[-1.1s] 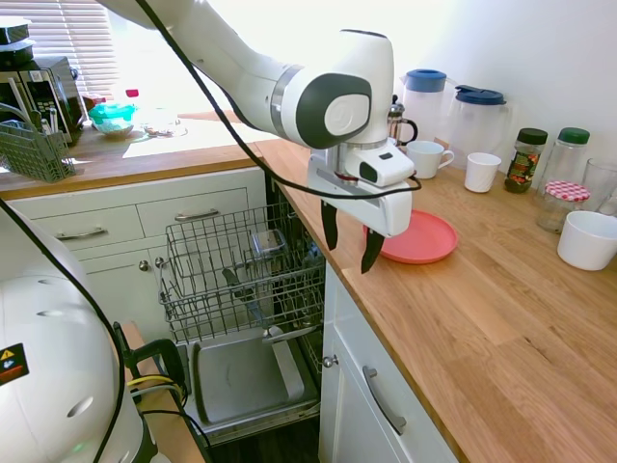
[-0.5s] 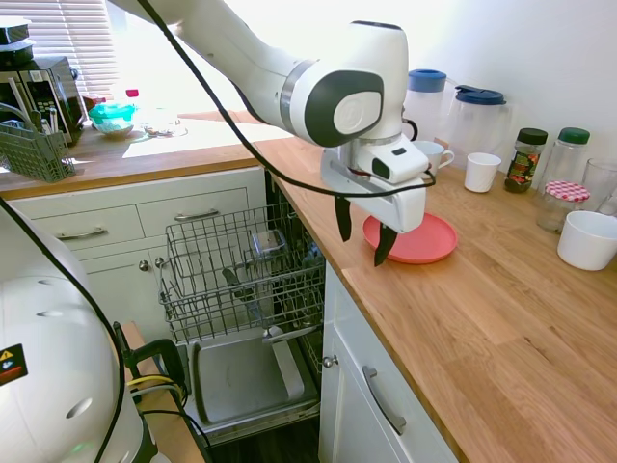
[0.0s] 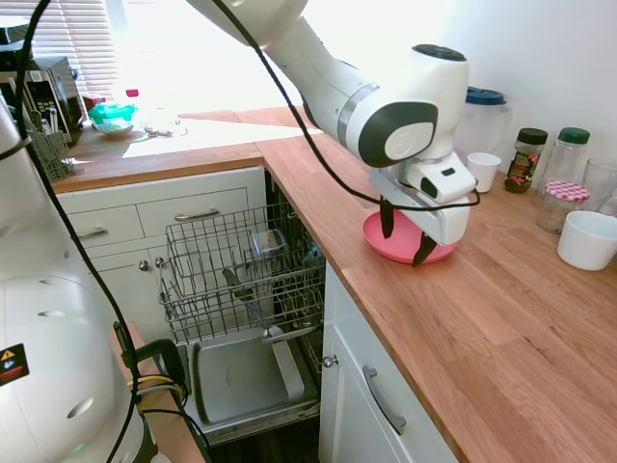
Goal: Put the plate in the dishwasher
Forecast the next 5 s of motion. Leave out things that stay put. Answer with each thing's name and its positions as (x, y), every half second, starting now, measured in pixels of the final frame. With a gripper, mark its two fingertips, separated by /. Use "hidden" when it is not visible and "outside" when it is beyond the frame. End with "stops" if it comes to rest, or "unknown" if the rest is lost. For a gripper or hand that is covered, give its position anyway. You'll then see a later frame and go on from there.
red plastic plate: (411, 236) (411, 236) (411, 236) (409, 235) (403, 231) (398, 224) (394, 217) (356, 183) (278, 159) (232, 170) (224, 190)
gripper: (419, 265)/(391, 239) (440, 263)/(415, 233) (446, 271)/(423, 240) (444, 267)/(421, 237) (440, 262)/(427, 245) (436, 258)/(432, 252) (432, 238)/(432, 238) (389, 185)/(389, 185) (307, 150)/(307, 150) (253, 148)/(253, 148) (235, 171)/(235, 171)

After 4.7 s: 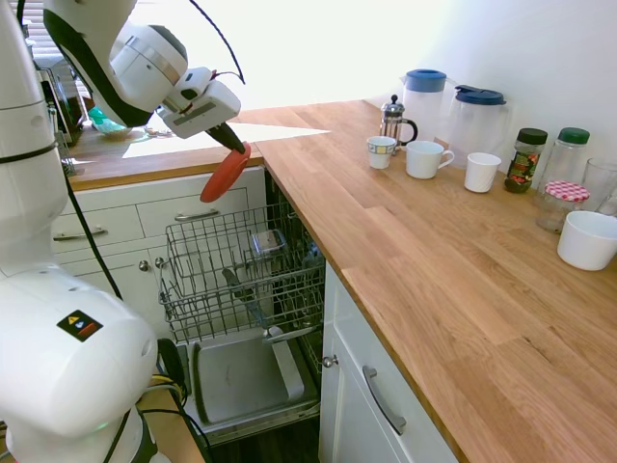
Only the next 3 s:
red plastic plate: (226, 173) (224, 198) (211, 225) (200, 250) (197, 259) (192, 260) (191, 261)
gripper: (245, 148)/(245, 148) (235, 174)/(235, 174) (221, 191)/(221, 191) (205, 218)/(205, 218) (198, 232)/(198, 232) (190, 227)/(190, 227) (189, 211)/(181, 215)

